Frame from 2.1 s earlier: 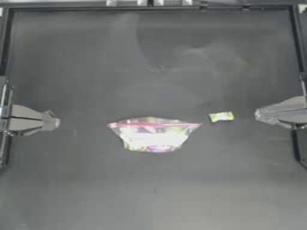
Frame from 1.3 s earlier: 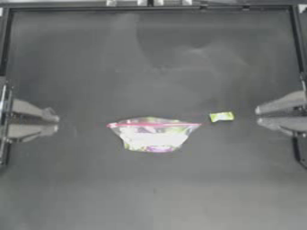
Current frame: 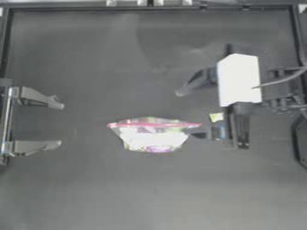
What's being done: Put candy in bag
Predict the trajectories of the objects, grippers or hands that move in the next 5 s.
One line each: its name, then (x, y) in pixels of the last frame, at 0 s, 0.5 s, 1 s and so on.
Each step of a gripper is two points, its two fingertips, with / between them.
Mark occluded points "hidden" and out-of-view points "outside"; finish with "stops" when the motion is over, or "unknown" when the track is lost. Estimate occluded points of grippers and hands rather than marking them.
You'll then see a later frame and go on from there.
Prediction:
right gripper: (176, 93)/(178, 133) (147, 90)/(149, 128) (120, 95)/(123, 130) (107, 105)/(110, 136) (106, 112)/(110, 141) (107, 116)/(110, 144) (108, 119)/(111, 143) (109, 121)/(111, 138) (110, 123)/(111, 133) (110, 124)/(111, 130) (110, 125)/(111, 128)

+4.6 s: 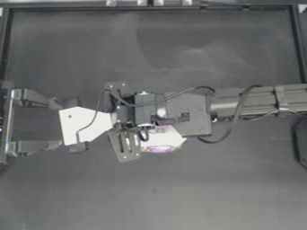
left gripper: (64, 108)/(62, 143) (65, 110)/(63, 144) (64, 111)/(62, 145) (66, 111)/(64, 144) (75, 112)/(74, 144) (88, 113)/(88, 143) (103, 113)/(103, 142) (115, 114)/(115, 142) (117, 115)/(117, 140) (116, 119)/(116, 132) (116, 121)/(116, 129)

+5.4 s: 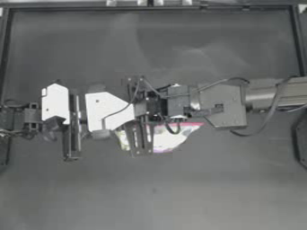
right gripper: (115, 121)/(116, 125) (116, 122)/(116, 126) (118, 122)/(119, 126) (125, 124)/(125, 128) (138, 123)/(138, 127) (156, 121)/(155, 124) (171, 120)/(170, 124) (183, 122)/(183, 126) (193, 123)/(193, 127) (201, 124)/(201, 128) (203, 124)/(203, 127)

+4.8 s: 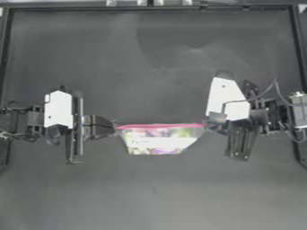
left gripper: (117, 127)/(117, 130) (117, 127)/(117, 130) (120, 129)/(120, 132) (125, 130)/(125, 133) (130, 132)/(130, 135) (132, 133)/(132, 136) (134, 134)/(134, 137) stops
right gripper: (205, 123)/(204, 127) (201, 124)/(201, 128) (194, 126)/(194, 130) (191, 127)/(191, 131) (188, 128)/(188, 132) (187, 129)/(187, 133) (187, 129)/(187, 133) (187, 129)/(187, 133) (190, 119)/(188, 142) (200, 104)/(196, 134) (211, 95)/(207, 127)

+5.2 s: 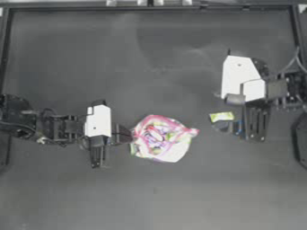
green wrapped candy: (222, 117) (222, 117) (222, 117) (222, 117) (222, 117) (222, 116) (221, 114) (219, 109) (198, 102) (166, 125) (159, 136)
right gripper: (215, 94)/(211, 125) (215, 96)/(211, 124) (215, 97)/(211, 124) (215, 100)/(212, 124) (216, 104)/(214, 124) (217, 109)/(215, 124) (219, 111)/(218, 118) (216, 106)/(215, 113) (197, 99)/(196, 107) (167, 122)/(167, 128) (160, 132)/(161, 138)

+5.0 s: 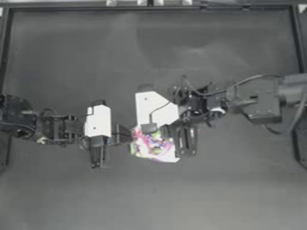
left gripper: (136, 135)/(136, 138) (136, 135)/(136, 138) (136, 135)/(136, 138) (136, 134)/(136, 137) (133, 132)/(133, 135) (127, 130)/(127, 133) (122, 129)/(122, 132) (123, 125)/(123, 139) (120, 115)/(119, 148) (105, 109)/(103, 144) (90, 103)/(88, 140)
right gripper: (160, 132)/(161, 138) (159, 132)/(160, 140) (156, 123)/(159, 140) (162, 116)/(165, 133) (172, 111)/(173, 127) (178, 109)/(179, 123) (182, 107)/(183, 121) (182, 107)/(183, 121) (182, 106)/(183, 120) (188, 104)/(189, 119) (201, 103)/(201, 118)

